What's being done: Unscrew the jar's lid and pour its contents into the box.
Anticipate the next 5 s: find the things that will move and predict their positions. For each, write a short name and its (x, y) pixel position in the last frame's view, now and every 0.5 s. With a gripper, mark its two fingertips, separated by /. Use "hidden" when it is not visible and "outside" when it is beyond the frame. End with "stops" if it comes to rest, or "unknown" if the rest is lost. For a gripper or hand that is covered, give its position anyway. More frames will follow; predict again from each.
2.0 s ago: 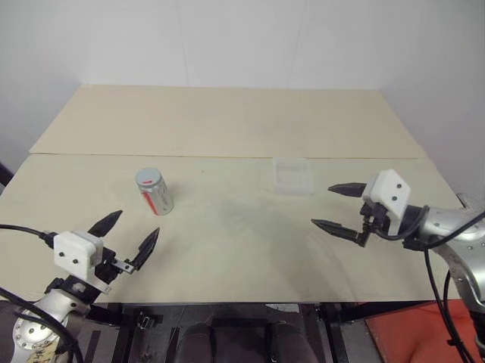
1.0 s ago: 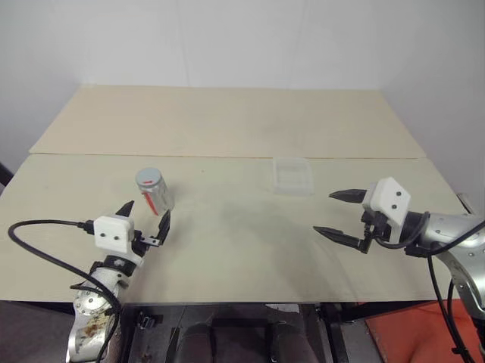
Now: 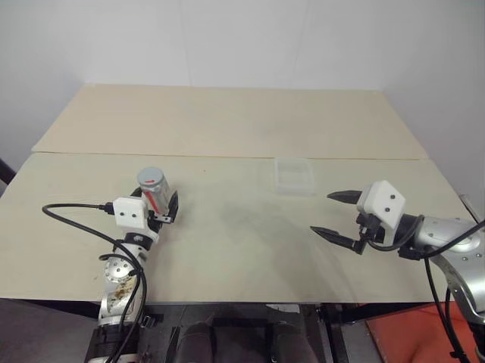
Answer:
silver jar with red stripe: (156, 194) (159, 190) (184, 183) (222, 183) (233, 184) (234, 183) (232, 184) (232, 189) (237, 194) (242, 197) (242, 190)
gray lid with red mark: (149, 178) (153, 174) (179, 165) (220, 166) (232, 167) (234, 167) (232, 168) (232, 173) (237, 179) (242, 181) (242, 174)
left gripper: (144, 185)/(177, 191) (148, 183)/(169, 185) (174, 177)/(193, 180) (212, 177)/(231, 188) (222, 178)/(241, 190) (224, 177)/(242, 190) (223, 177)/(240, 190) (223, 181)/(239, 195) (229, 185)/(244, 202) (234, 187)/(248, 204) (232, 182)/(247, 198)
right gripper: (327, 197)/(310, 227) (327, 196)/(310, 226) (304, 165)/(280, 192) (249, 152)/(221, 176) (239, 150)/(211, 173) (239, 153)/(213, 175) (236, 156)/(215, 174) (231, 159)/(216, 182) (229, 164)/(225, 194) (231, 165)/(232, 199) (239, 152)/(227, 185)

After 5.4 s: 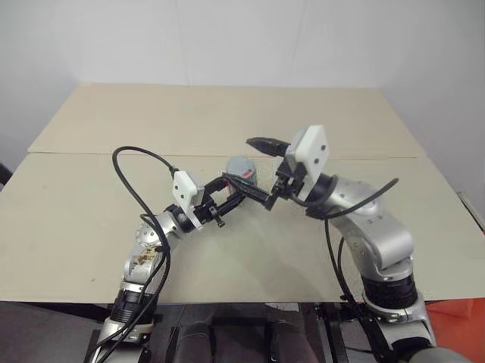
silver jar with red stripe: (242, 185) (242, 186) (243, 194) (245, 204) (247, 208) (240, 204) (238, 198) (239, 197) (233, 196) stops
gray lid with red mark: (241, 169) (242, 170) (244, 178) (246, 187) (247, 192) (240, 189) (237, 182) (239, 181) (231, 179) (232, 181) (234, 183)
left gripper: (231, 177)/(246, 193) (231, 178)/(246, 194) (234, 185)/(249, 201) (237, 193)/(252, 210) (238, 196)/(253, 214) (232, 192)/(247, 210) (230, 188)/(243, 206) (230, 188)/(245, 205) (224, 186)/(239, 201) (224, 187)/(241, 201) (226, 189)/(241, 205)
right gripper: (246, 141)/(222, 174) (244, 148)/(219, 176) (239, 159)/(224, 187) (232, 171)/(231, 201) (230, 179)/(238, 211) (242, 171)/(252, 209) (236, 159)/(231, 201) (233, 153)/(217, 188) (249, 159)/(233, 196) (252, 168)/(240, 207) (231, 156)/(216, 194)

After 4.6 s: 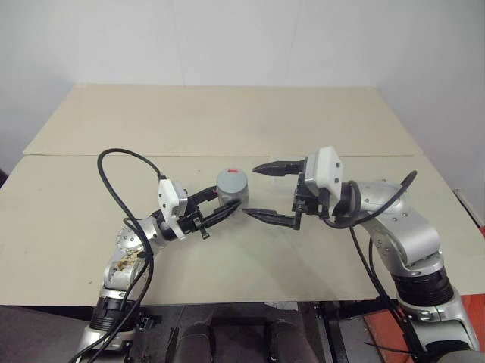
gray lid with red mark: (232, 181) (235, 183) (236, 184) (235, 185) (233, 185) (231, 186) (233, 186) (235, 187) (236, 187) (236, 187) (239, 191)
left gripper: (224, 188)/(242, 201) (226, 189)/(240, 206) (227, 190)/(242, 206) (227, 190)/(241, 206) (225, 191)/(241, 206) (224, 191)/(241, 205) (225, 191)/(241, 206) (227, 191)/(242, 208) (228, 191)/(242, 209) (228, 191)/(242, 208) (230, 195)/(245, 213)
right gripper: (252, 170)/(242, 209) (226, 153)/(210, 190) (235, 157)/(216, 192) (245, 163)/(228, 197) (255, 166)/(239, 199) (265, 169)/(250, 202) (258, 170)/(242, 203) (242, 165)/(224, 197) (236, 164)/(217, 195) (231, 169)/(217, 194) (232, 174)/(222, 201)

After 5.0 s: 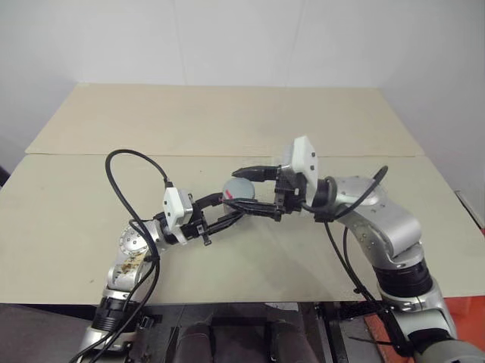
silver jar with red stripe: (238, 204) (240, 210) (240, 211) (235, 197) (233, 185) (253, 149) (281, 143) (283, 138) (286, 133) (271, 147) (296, 129)
gray lid with red mark: (239, 191) (242, 191) (251, 196) (292, 223) (323, 245) (327, 248) stops
left gripper: (230, 195)/(245, 213) (233, 201)/(247, 219) (234, 202)/(247, 220) (228, 189)/(242, 205) (225, 178)/(239, 193) (246, 147)/(260, 153) (276, 136)/(285, 132) (281, 133)/(291, 133) (286, 130)/(297, 134) (268, 144)/(280, 144) (296, 127)/(306, 131)
right gripper: (232, 174)/(222, 201) (233, 174)/(227, 201) (243, 180)/(237, 204) (289, 208)/(276, 226) (328, 228)/(306, 245) (330, 190)/(302, 206) (328, 191)/(298, 207) (330, 195)/(300, 211) (331, 199)/(302, 215) (327, 199)/(297, 213) (330, 206)/(301, 219)

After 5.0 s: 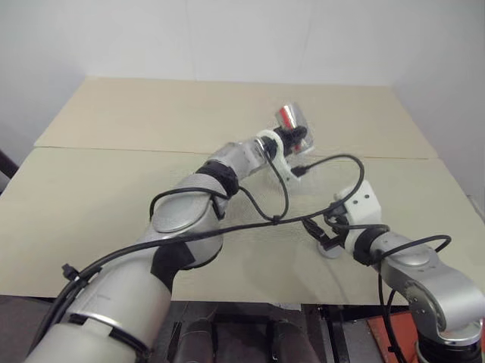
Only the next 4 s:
silver jar with red stripe: (296, 129) (277, 138) (254, 143) (229, 154) (225, 158) (221, 161) (217, 162) (215, 163) (219, 162)
left gripper: (296, 127)/(306, 131) (275, 136)/(287, 139) (249, 141)/(263, 143) (221, 150)/(236, 152) (212, 154)/(233, 159) (204, 158)/(230, 166) (180, 179)/(211, 191) (158, 216)/(185, 243) (152, 233)/(183, 257)
right gripper: (330, 206)/(301, 219) (328, 206)/(299, 219) (326, 204)/(297, 218) (323, 200)/(292, 215) (321, 199)/(290, 214) (319, 198)/(289, 213) (312, 200)/(283, 217) (336, 203)/(323, 236) (333, 211)/(329, 247)

